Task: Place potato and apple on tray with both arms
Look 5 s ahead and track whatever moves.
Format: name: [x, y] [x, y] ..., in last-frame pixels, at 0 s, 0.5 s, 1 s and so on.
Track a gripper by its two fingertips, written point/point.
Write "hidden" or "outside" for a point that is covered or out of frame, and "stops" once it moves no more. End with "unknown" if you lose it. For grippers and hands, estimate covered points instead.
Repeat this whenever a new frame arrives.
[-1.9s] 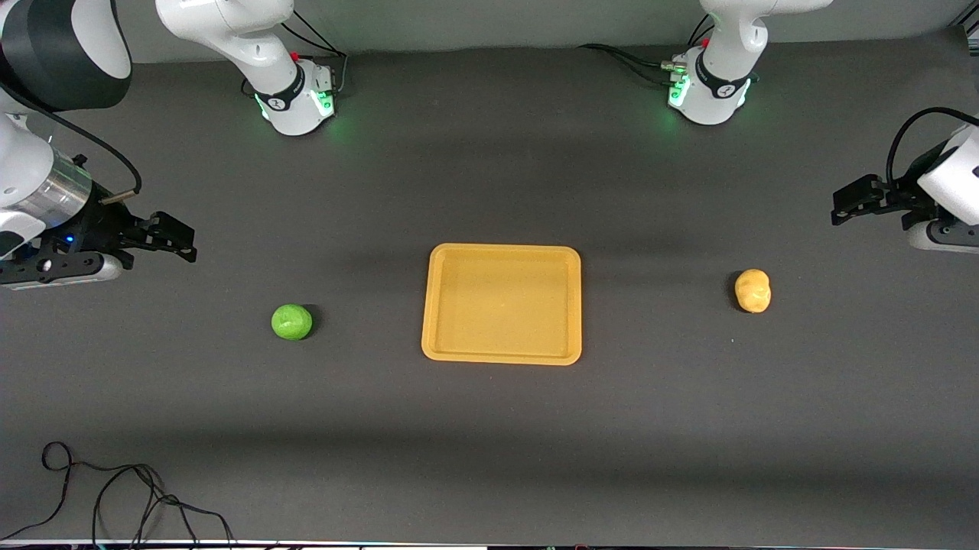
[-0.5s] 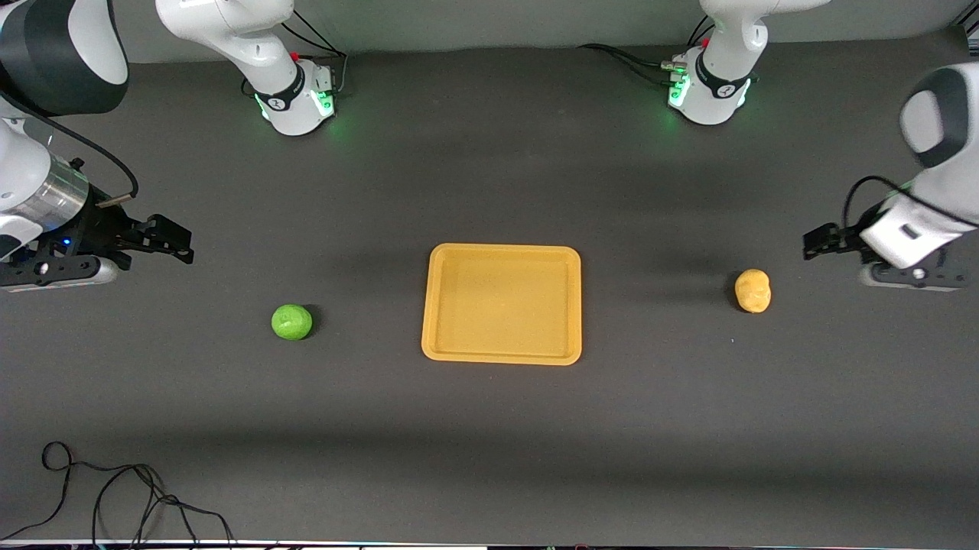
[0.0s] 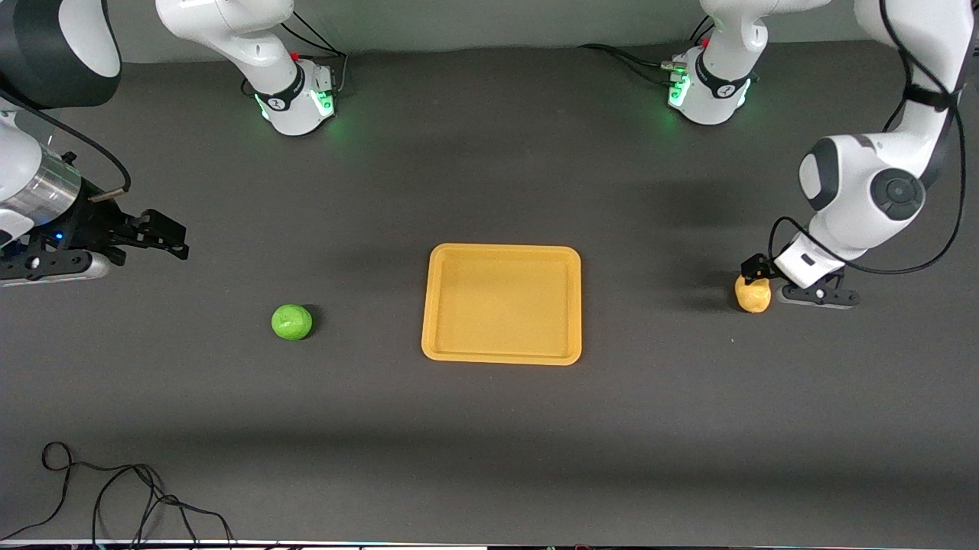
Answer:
yellow potato: [753, 290] [753, 292] [751, 292] [755, 282] [759, 271] hidden hidden hidden hidden hidden [548, 302]
robot's left gripper: [749, 280]/[793, 285] [733, 295]/[773, 299] [732, 292]/[766, 295] [759, 291]/[792, 294] [804, 274]/[847, 274] [632, 270]/[672, 266] [551, 301]/[584, 298] [536, 307]/[566, 306] [527, 306]/[564, 306] [554, 300]/[602, 299] [728, 266]/[785, 271]

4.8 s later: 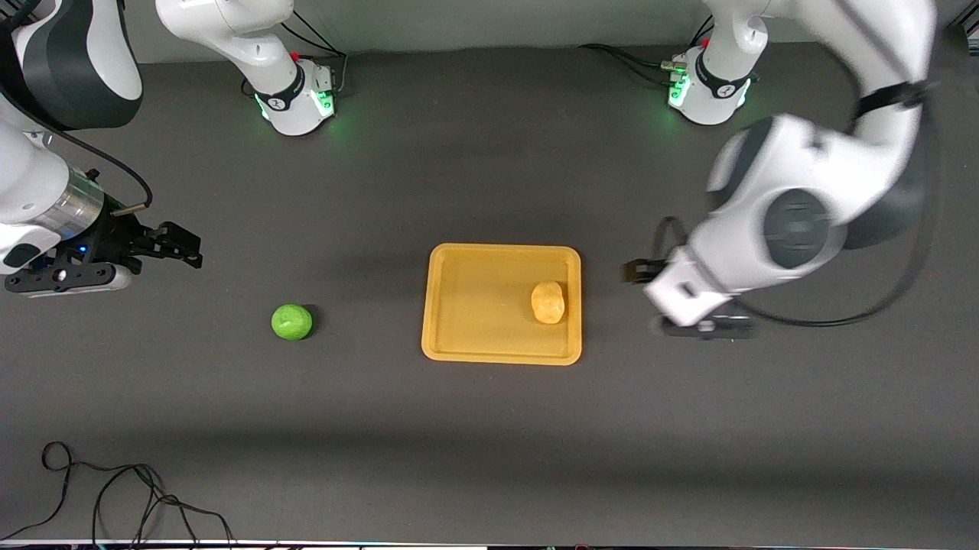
green apple: [292, 321] [292, 321] [292, 321] [292, 321] [292, 322] [292, 322] [292, 324] [340, 317] [427, 308] [476, 311] [486, 309]
robot's left gripper: [643, 278]/[698, 280] [791, 250]/[849, 255] [821, 225]/[884, 228] [820, 222]/[884, 224] [832, 222]/[896, 225] [825, 223]/[888, 227] stops
robot's right gripper: [143, 268]/[198, 263] [141, 270]/[197, 265] [180, 302]/[231, 297] [247, 327]/[291, 321] [266, 322]/[305, 319] [275, 320]/[306, 317] [274, 324]/[306, 321] [302, 313]/[338, 313] [424, 295]/[459, 301] [459, 306]/[491, 311] [466, 302]/[503, 308]

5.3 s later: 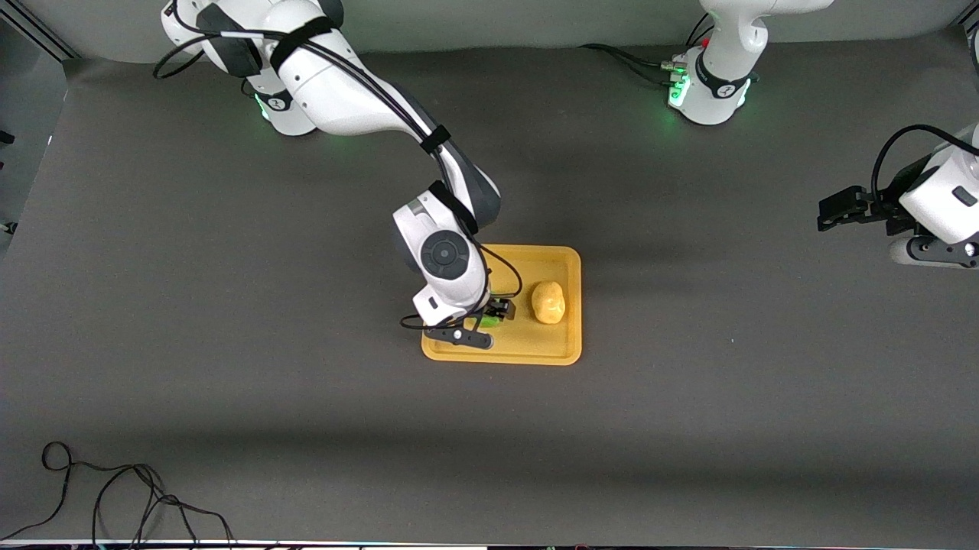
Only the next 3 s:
robot's right gripper: [459, 308]/[499, 316] [384, 312]/[430, 325] [257, 311]/[309, 318] [160, 293]/[213, 293] [139, 293]/[193, 291] [129, 288]/[187, 282] [123, 275]/[180, 270]

